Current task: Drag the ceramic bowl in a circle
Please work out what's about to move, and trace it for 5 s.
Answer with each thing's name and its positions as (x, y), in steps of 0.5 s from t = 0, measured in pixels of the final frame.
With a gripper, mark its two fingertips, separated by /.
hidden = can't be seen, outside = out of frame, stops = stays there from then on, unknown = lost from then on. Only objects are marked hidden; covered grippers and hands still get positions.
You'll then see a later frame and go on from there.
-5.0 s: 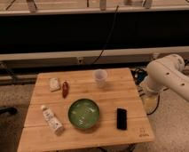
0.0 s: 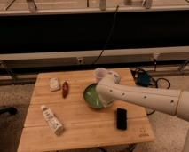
robot's right gripper: (105, 106)/(104, 105) (104, 105)/(103, 104) (101, 106)/(100, 105) (104, 105)/(104, 104) (102, 103)/(101, 102) (110, 104)/(109, 104) (114, 104)/(113, 103) (103, 102)/(102, 101) (100, 103)/(100, 102) (107, 104)/(105, 102) (110, 109)/(101, 100)

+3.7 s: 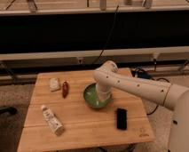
green ceramic bowl: (97, 96) (97, 96) (97, 96) (97, 96) (97, 96) (97, 96) (95, 96) (94, 96) (91, 96) (92, 95) (96, 94)
robot's right gripper: (102, 102)/(101, 101) (104, 103)/(103, 102) (107, 106)/(103, 101) (112, 112)/(99, 99) (113, 114)/(100, 100) (114, 115)/(101, 101) (110, 111)/(104, 105) (106, 107)/(105, 106) (100, 105)/(99, 104) (102, 104)/(101, 103) (105, 102)/(104, 101)

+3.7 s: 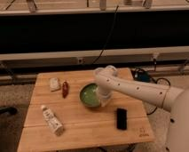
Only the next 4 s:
green ceramic bowl: (93, 96) (90, 96) (95, 95) (97, 93) (95, 92) (94, 92) (95, 91) stops
robot's right gripper: (102, 106)/(101, 105) (99, 104)/(98, 103) (104, 103)/(104, 102) (107, 101)/(106, 100) (104, 100)/(103, 100) (103, 100)/(102, 99) (104, 99)/(103, 98) (105, 98)/(104, 97) (102, 98)/(102, 97)

